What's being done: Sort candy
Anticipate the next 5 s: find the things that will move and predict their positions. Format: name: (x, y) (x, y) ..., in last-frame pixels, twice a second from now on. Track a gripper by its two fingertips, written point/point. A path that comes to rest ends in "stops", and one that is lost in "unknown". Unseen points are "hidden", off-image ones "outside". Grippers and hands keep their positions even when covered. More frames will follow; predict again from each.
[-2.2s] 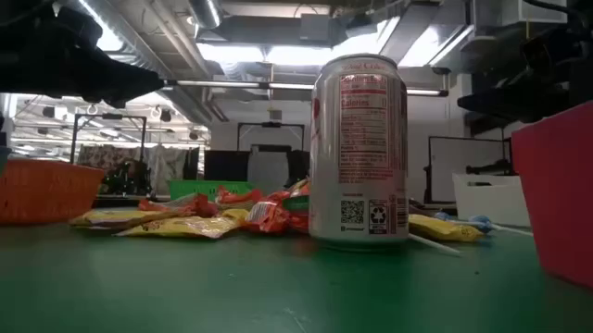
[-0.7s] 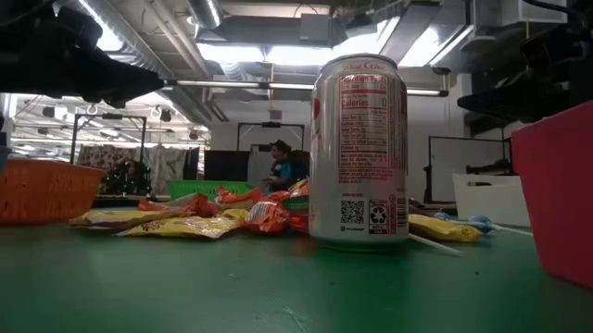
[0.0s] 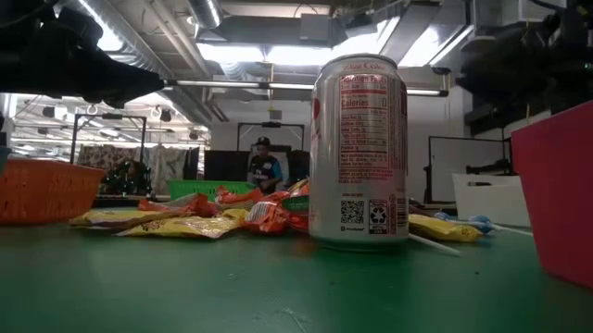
robot's left gripper: (164, 82)/(158, 77) (164, 81)/(158, 75) (164, 81)/(158, 75) (164, 82)/(158, 75) (164, 82)/(158, 75) (164, 82)/(158, 75) (164, 82)/(158, 75) (164, 82)/(158, 75) (164, 82)/(158, 75) (164, 75)/(159, 66) (162, 57)/(155, 47)
robot's right gripper: (462, 64)/(456, 76) (449, 15)/(440, 39) (394, 93)/(392, 104) (377, 144)/(377, 147) (364, 184)/(366, 182) (367, 218)/(369, 212) (367, 215)/(367, 215) (363, 212)/(363, 212) (355, 156)/(355, 156) (389, 55)/(389, 55) outside

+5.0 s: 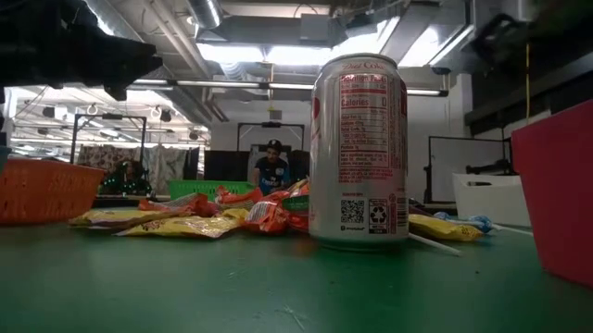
yellow candy packet: (124, 218) (124, 218) (124, 218) (124, 218) (124, 218) (124, 218) (124, 218) (127, 220) (129, 220) (136, 159) (120, 71)
robot's left gripper: (162, 57)/(155, 47) (161, 46)/(153, 34) (163, 49)/(155, 37) (182, 26)/(173, 12) (210, 52)/(197, 37) (174, 130)/(159, 119) (152, 195)/(133, 191) (140, 228)/(120, 229) (130, 230)/(129, 231) (151, 179)/(151, 179) (128, 21)/(128, 21)
robot's right gripper: outside outside outside outside outside outside outside outside outside outside outside/(409, 15)

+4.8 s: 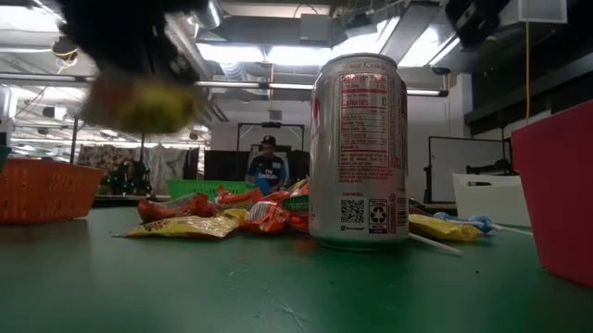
yellow candy packet: (141, 105) (79, 6) hidden hidden hidden hidden hidden hidden hidden hidden hidden
robot's left gripper: (147, 92)/(147, 92) outside outside outside outside outside outside (10, 25)/outside (91, 56)/(87, 29) (101, 58)/(99, 33) (156, 58)/(155, 42)
robot's right gripper: outside (399, 78)/(396, 89) (388, 121)/(390, 126) (394, 139)/(397, 142) (397, 141)/(399, 145) (396, 141)/(399, 145) (406, 158)/(409, 160) (401, 173)/(405, 174) (405, 210)/(410, 211) (402, 228)/(406, 228) (389, 216)/(389, 216)

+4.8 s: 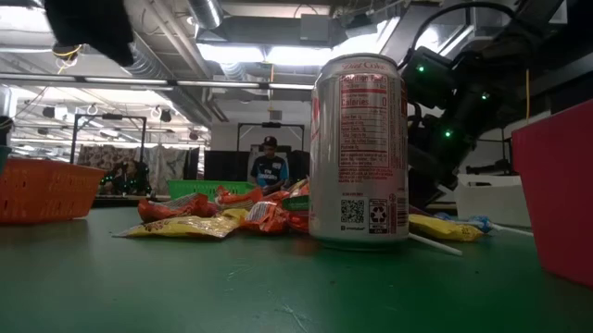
yellow candy packet: hidden hidden hidden (317, 114) (310, 94) (306, 82) (305, 78) (257, 30) hidden hidden hidden
robot's left gripper: (131, 59)/(129, 39) (181, 60)/(180, 49) (252, 41)/(252, 37) (279, 47)/(277, 47) (285, 56)/(282, 57) (287, 62)/(284, 63) (285, 64)/(285, 64) (250, 1)/(250, 1) outside outside outside
robot's right gripper: (399, 225)/(400, 225) (361, 189)/(361, 189) (326, 138)/(326, 138) (314, 114)/(314, 114) (296, 80)/(296, 80) (295, 76)/(295, 76) (295, 75)/(295, 77) (301, 76)/(303, 98) (318, 101)/(321, 122) stops

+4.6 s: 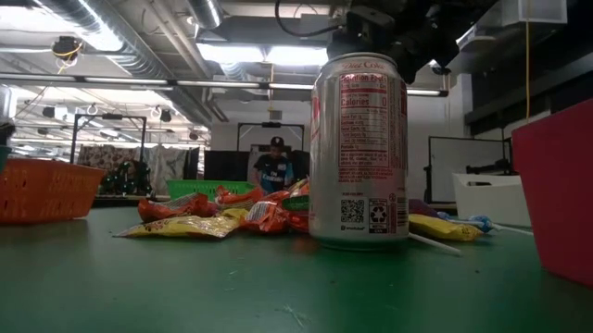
yellow candy packet: (181, 227) (181, 227) (181, 227) (181, 227) (181, 227) (184, 228) (188, 224) (125, 86) hidden hidden hidden
robot's left gripper: outside outside (137, 19)/outside (184, 109)/(175, 97) (203, 207)/(195, 209) (196, 229)/(190, 231) (193, 227)/(193, 227) (178, 90)/(178, 90) outside outside outside
robot's right gripper: (318, 101)/(321, 122) (318, 101)/(321, 122) (318, 101)/(321, 122) (321, 105)/(324, 126) (321, 105)/(324, 126) (335, 81)/(335, 106) (374, 86)/(374, 108) (424, 119)/(421, 134) (440, 122)/(433, 134) (440, 122)/(433, 134) (431, 126)/(424, 137)

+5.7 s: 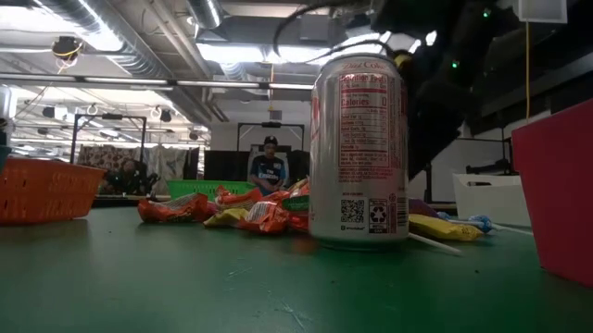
purple candy packet: (402, 209) (399, 206) (397, 206) (405, 194) (457, 131) (510, 68) hidden hidden hidden hidden hidden
robot's left gripper: outside outside outside outside (141, 71)/(141, 50) (212, 110)/(221, 100) (225, 121)/(233, 115) (227, 125)/(237, 120) (219, 129)/(230, 126) (216, 171)/(227, 172) (222, 179)/(234, 180)
robot's right gripper: (400, 179)/(398, 178) (396, 223)/(396, 220) (398, 226)/(398, 225) (397, 199)/(397, 199) (411, 133)/(411, 133) (500, 80)/(500, 80) outside outside outside outside outside

